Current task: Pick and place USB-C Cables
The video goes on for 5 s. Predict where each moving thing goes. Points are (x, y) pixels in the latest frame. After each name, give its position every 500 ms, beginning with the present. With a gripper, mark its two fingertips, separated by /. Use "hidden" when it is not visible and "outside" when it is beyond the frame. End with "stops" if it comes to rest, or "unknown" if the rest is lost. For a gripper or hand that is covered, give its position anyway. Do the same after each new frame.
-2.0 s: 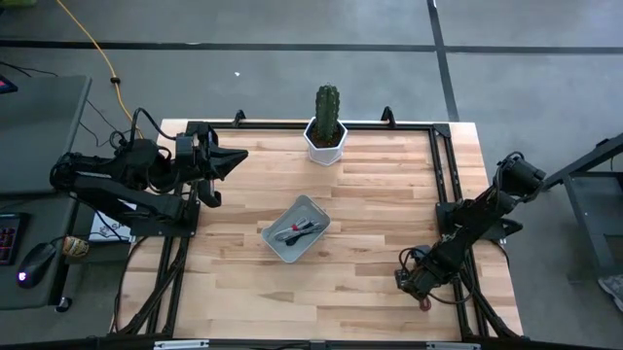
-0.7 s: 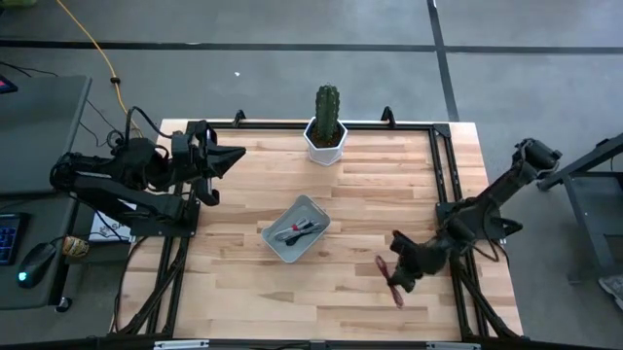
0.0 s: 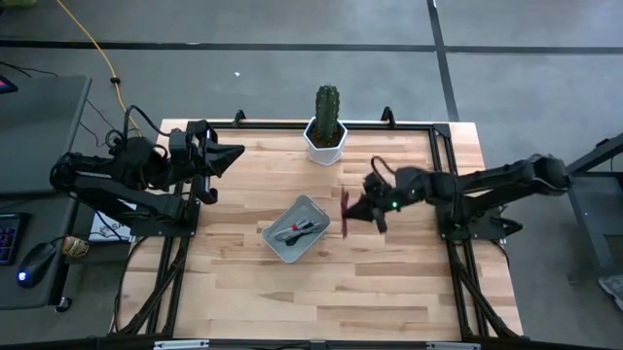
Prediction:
red coiled USB-C cable: (344, 212) (345, 175) (347, 168) (346, 165) (345, 162) (344, 159) (343, 152) (329, 175) (311, 205) (298, 229) (303, 233)
robot's right gripper: (343, 217)/(343, 217) (343, 181)/(343, 181) (346, 173)/(346, 172) (345, 172)/(345, 172) (343, 169)/(343, 169) (341, 164)/(341, 163) (341, 155)/(341, 154) (328, 170)/(328, 170) (296, 223)/(296, 223) (301, 234)/(301, 234) (307, 231)/(307, 230)

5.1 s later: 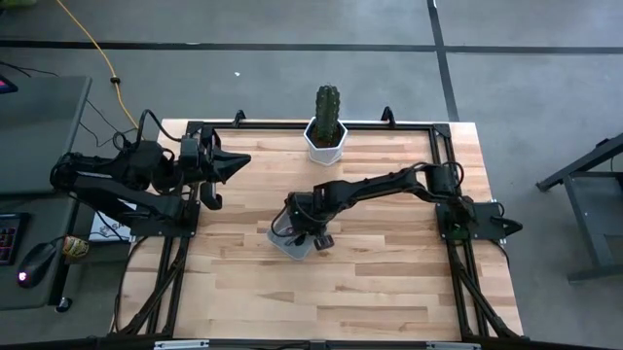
robot's right gripper: (307, 232)/(307, 231) (308, 233)/(306, 229) (309, 236)/(305, 225) (309, 238)/(304, 224) (309, 238)/(304, 224) (313, 218)/(310, 203) (344, 196)/(342, 180) (370, 177)/(369, 160) (382, 163)/(383, 146) (387, 162)/(383, 145) (388, 167)/(383, 150)

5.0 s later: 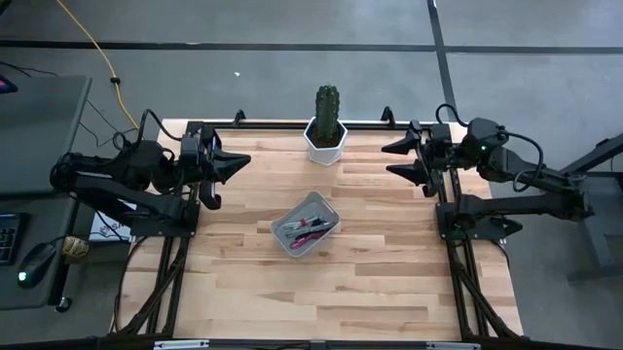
robot's left gripper: (251, 159)/(251, 159) (251, 159)/(251, 159) (251, 159)/(251, 159) (252, 161)/(252, 161) (230, 153)/(230, 153) (234, 166)/(234, 166) (243, 181)/(243, 181) (248, 191)/(248, 191) stops
robot's right gripper: (388, 167)/(383, 150) (386, 163)/(384, 159) (387, 168)/(387, 168) (386, 172)/(386, 172) (386, 172)/(386, 172) (384, 173)/(384, 173) (384, 170)/(384, 170) (388, 176)/(388, 176) (412, 185)/(412, 185) (401, 177)/(401, 177) (392, 188)/(392, 188)

